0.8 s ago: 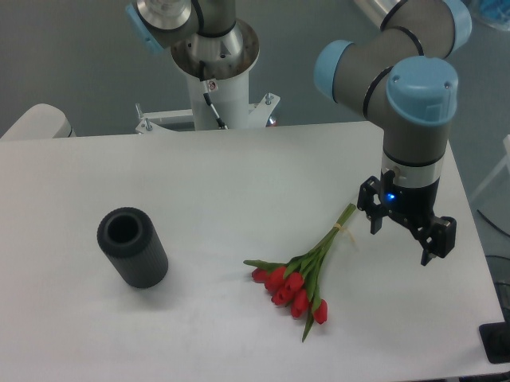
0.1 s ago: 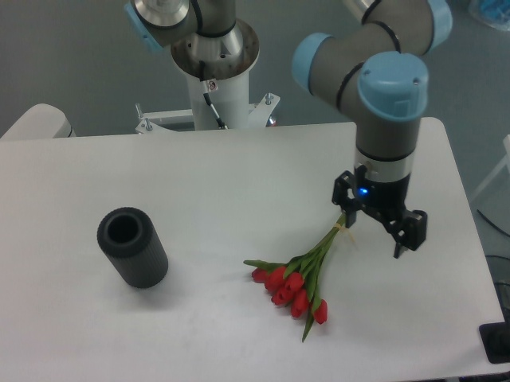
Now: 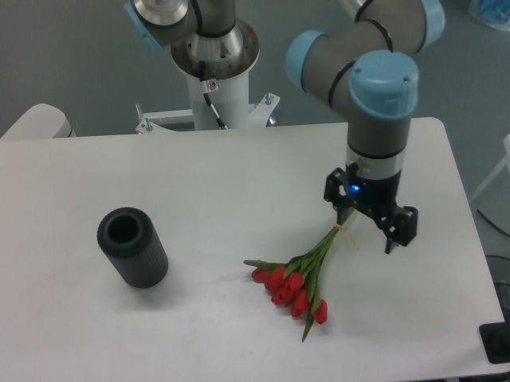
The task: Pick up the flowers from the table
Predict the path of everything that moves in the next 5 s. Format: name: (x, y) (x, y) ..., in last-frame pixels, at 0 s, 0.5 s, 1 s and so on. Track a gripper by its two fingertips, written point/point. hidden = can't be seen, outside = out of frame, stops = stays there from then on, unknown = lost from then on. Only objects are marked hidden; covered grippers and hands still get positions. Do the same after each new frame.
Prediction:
gripper: (387, 250)/(343, 223) (338, 237)/(298, 212) (327, 242)/(287, 223) (335, 257)/(295, 238) (337, 261)/(299, 240) (335, 259)/(299, 239) (333, 261)/(297, 242) (330, 264)/(295, 244) (329, 265)/(294, 246) (324, 270)/(289, 250) (321, 270)/(290, 252)

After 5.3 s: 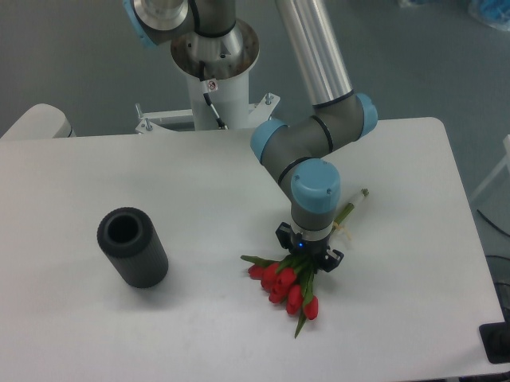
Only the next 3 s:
bouquet of red tulips: (300, 267) (302, 267) (302, 275) (306, 278) (322, 263) (339, 247) (350, 237)
gripper: (317, 269)/(296, 258) (315, 268)/(303, 261) (318, 271)/(308, 265) (310, 285)/(297, 278) (308, 276)/(293, 269) (343, 254)/(326, 248) (353, 249)/(336, 242)

